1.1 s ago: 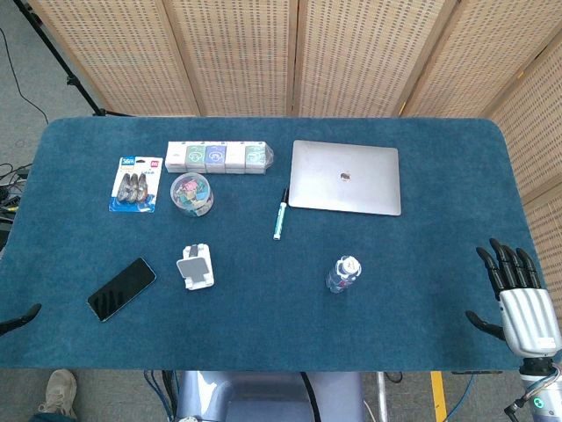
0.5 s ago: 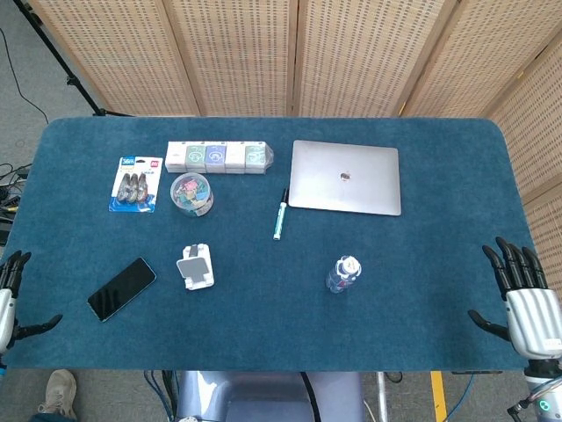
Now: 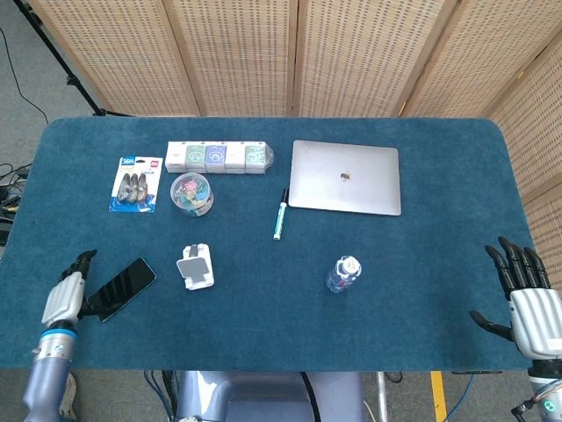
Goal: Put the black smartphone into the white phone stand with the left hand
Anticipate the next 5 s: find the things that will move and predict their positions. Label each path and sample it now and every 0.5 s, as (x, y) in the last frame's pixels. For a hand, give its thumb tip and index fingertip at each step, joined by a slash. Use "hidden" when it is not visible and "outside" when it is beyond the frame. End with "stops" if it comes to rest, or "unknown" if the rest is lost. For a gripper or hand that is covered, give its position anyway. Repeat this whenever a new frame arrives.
black smartphone: (122, 289) (122, 289) (122, 289) (119, 286) (112, 278) (111, 276) (111, 276) (111, 276) (112, 277) (111, 274) (105, 266)
left robot hand: (110, 309)/(96, 251) (132, 303)/(109, 251) (136, 305)/(110, 254) (127, 299)/(100, 250) (116, 288)/(89, 238) (119, 291)/(97, 240) (122, 293)/(106, 248) (123, 291)/(113, 258) (122, 290)/(112, 259) (120, 284)/(114, 271) (116, 277)/(109, 262)

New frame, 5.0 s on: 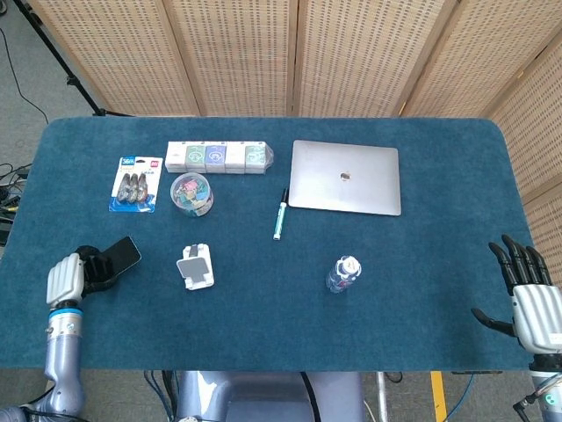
black smartphone: (105, 266) (90, 238) (121, 236) (159, 249) (175, 258) (178, 260) (182, 261) (186, 263) (184, 261) stops
left robot hand: (116, 277)/(109, 262) (103, 254)/(91, 229) (119, 254)/(126, 216) (156, 257)/(163, 227) (174, 261)/(189, 237) (178, 263)/(196, 242) (181, 264)/(200, 243) (185, 266)/(205, 246) (181, 265)/(203, 243) (177, 263)/(201, 238) (175, 263)/(208, 242)
right robot hand: (472, 309)/(489, 243) (472, 309)/(489, 243) (472, 309)/(490, 243) (482, 303)/(503, 237) (489, 299)/(513, 234) (491, 299)/(518, 232) stops

